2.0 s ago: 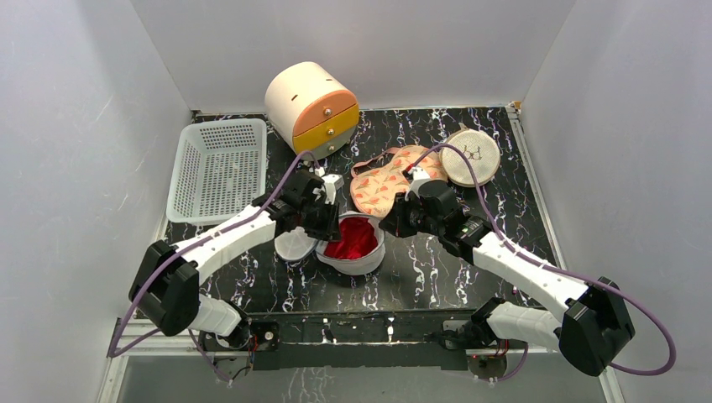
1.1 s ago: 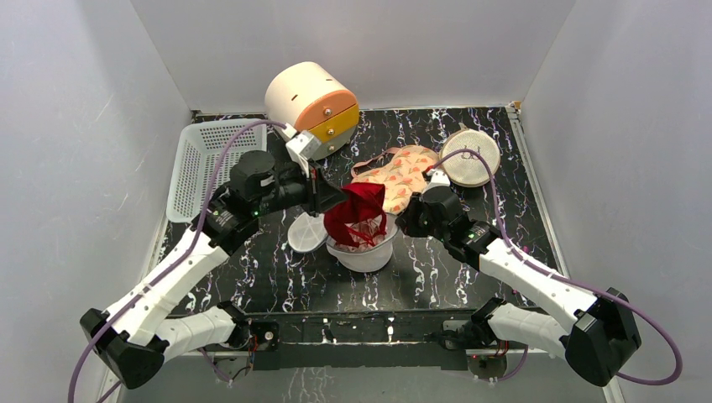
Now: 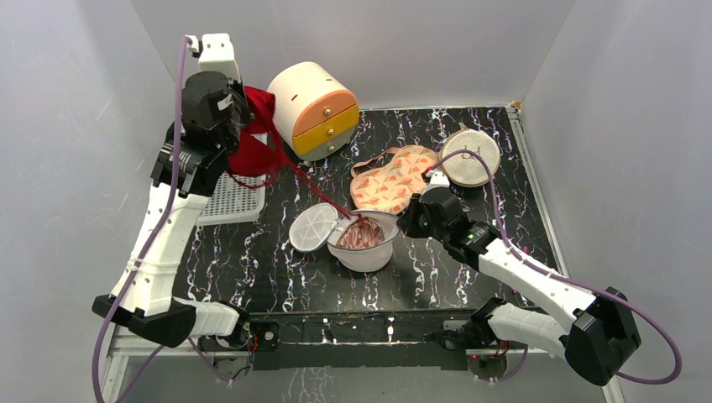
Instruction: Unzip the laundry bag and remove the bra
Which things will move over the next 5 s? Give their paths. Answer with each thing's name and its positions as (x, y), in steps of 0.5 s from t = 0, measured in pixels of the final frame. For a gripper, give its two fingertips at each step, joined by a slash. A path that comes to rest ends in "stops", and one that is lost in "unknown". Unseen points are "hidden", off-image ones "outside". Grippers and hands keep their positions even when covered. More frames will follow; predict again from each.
red bra: (254, 138) (229, 106) (219, 104) (216, 127) (207, 161) (209, 172) (222, 170) (236, 174) (233, 179) (224, 184) (222, 183)
robot's left gripper: (232, 92)/(232, 92) (192, 54)/(192, 54) (179, 29)/(179, 29) (186, 81)/(186, 81) (170, 118)/(170, 118) (196, 146)/(196, 146) (209, 142)/(209, 142) (222, 160)/(222, 160) (212, 159)/(213, 158) (193, 157)/(209, 144) (277, 167)/(297, 163)
robot's right gripper: (398, 221)/(398, 221) (397, 223)/(397, 223) (394, 221)/(394, 221) (393, 222)/(393, 222) (392, 222)/(392, 222) (391, 223)/(391, 223) (388, 228)/(388, 228) (384, 227)/(384, 227) (381, 224)/(381, 224) (377, 225)/(377, 225) (388, 225)/(388, 225)

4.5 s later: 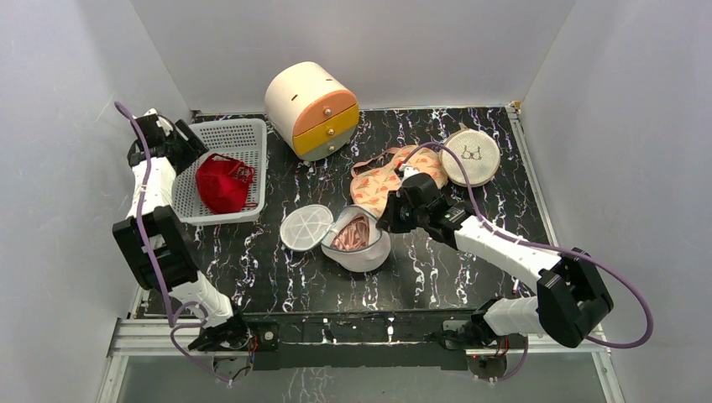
pink satin bra: (352, 235) (352, 238) (353, 242) (352, 247) (355, 245) (355, 245) (356, 242) (356, 241) (359, 245) (363, 248) (362, 242)
white mesh laundry bag with lid: (339, 237) (341, 239) (342, 241) (345, 242) (347, 241) (347, 240) (347, 236) (348, 235) (351, 239) (355, 246) (349, 251)
robot's left gripper: (192, 162)/(207, 149) (260, 161)/(280, 155) (312, 195)/(329, 199) (353, 237)/(360, 241) (366, 227)/(368, 228) (370, 226)/(375, 226) (369, 231)/(379, 231) (377, 230)/(378, 230) (375, 227)/(375, 227) (372, 218)/(372, 218) (388, 231)/(388, 231)
robot's right gripper: (377, 225)/(377, 225) (386, 222)/(386, 222) (385, 236)/(385, 236) (381, 243)/(381, 243) (386, 240)/(386, 240) (386, 240)/(386, 240) (386, 240)/(386, 240) (387, 239)/(387, 239) (390, 236)/(390, 236) (391, 235)/(391, 235) (390, 230)/(390, 230)

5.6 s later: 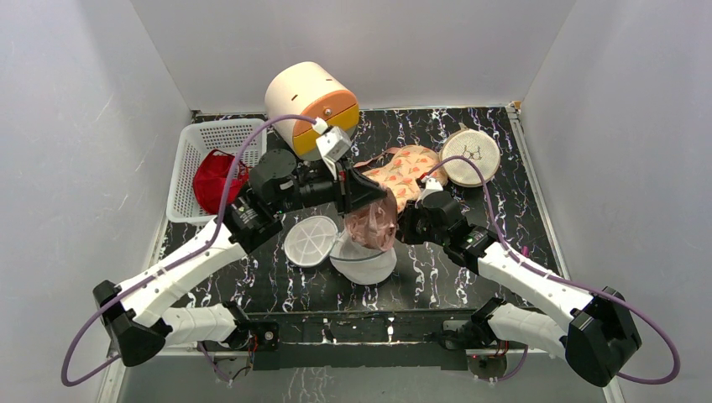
pink satin bra: (370, 219) (351, 204) (308, 182) (267, 181) (230, 187) (227, 189) (226, 189) (224, 189) (217, 187) stops
robot's left gripper: (387, 193)/(387, 193) (364, 165)/(364, 165) (310, 136)/(310, 136) (240, 113)/(240, 113) (216, 129)/(216, 129) (213, 148)/(213, 148) (206, 170)/(228, 157) (207, 158)/(235, 143) (277, 201)/(303, 197) (283, 247)/(304, 242) (288, 247)/(296, 245)

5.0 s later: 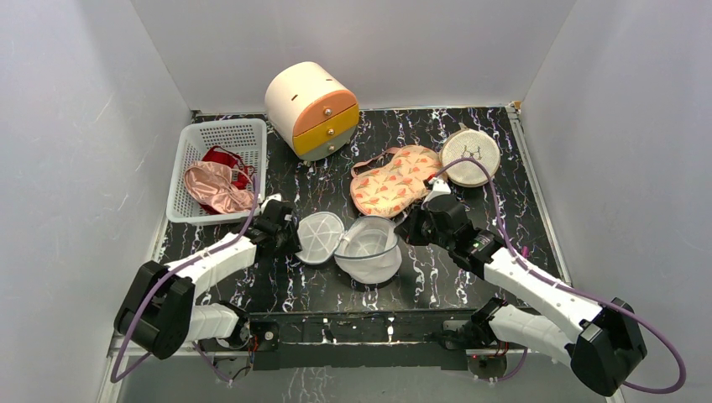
white mesh laundry bag with lid: (353, 247) (353, 247) (348, 244) (331, 237) (310, 232) (316, 232) (320, 240) (324, 246) stops
robot's left gripper: (289, 250)/(298, 247) (294, 246)/(294, 246) (286, 232)/(286, 232) (270, 205)/(270, 205) (259, 195)/(259, 195) (287, 198)/(287, 198) (310, 232)/(310, 232) (329, 261)/(329, 261) (334, 278)/(334, 278) (326, 258)/(333, 273) (315, 209)/(338, 234)
robot's right gripper: (396, 229)/(396, 229) (394, 229)/(394, 229) (387, 236)/(387, 236) (352, 245)/(353, 245) (338, 241)/(354, 238) (368, 216)/(392, 213) (372, 218)/(397, 215) (375, 220)/(400, 217) (380, 220)/(405, 218) (384, 221)/(410, 219) (389, 219)/(419, 215)

